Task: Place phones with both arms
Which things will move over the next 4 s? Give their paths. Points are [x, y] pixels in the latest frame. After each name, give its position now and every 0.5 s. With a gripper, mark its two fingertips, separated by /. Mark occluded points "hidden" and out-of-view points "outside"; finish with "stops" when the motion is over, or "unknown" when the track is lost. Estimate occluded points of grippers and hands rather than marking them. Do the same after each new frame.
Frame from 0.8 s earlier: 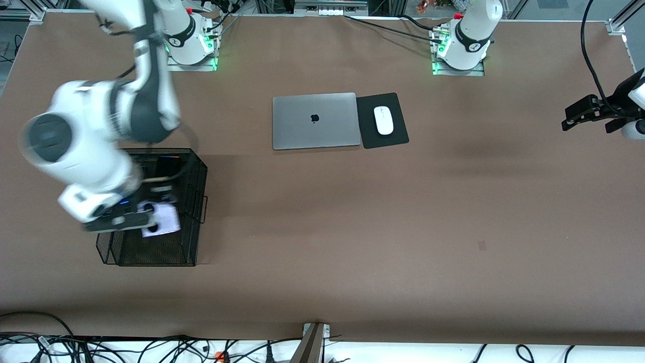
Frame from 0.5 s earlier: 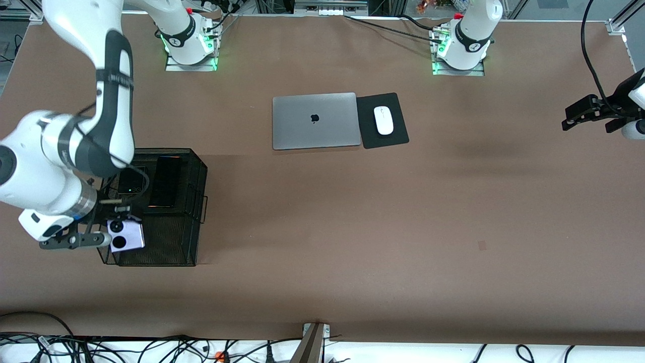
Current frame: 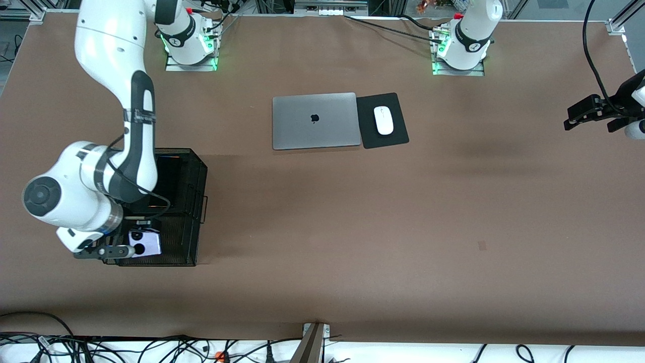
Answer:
robot's right gripper: [129, 230]/[155, 230] [134, 230]/[163, 230] [128, 233]/[158, 233] [114, 218]/[145, 218] [101, 188]/[136, 188] [77, 138]/[115, 138] [43, 124]/[83, 127] stops

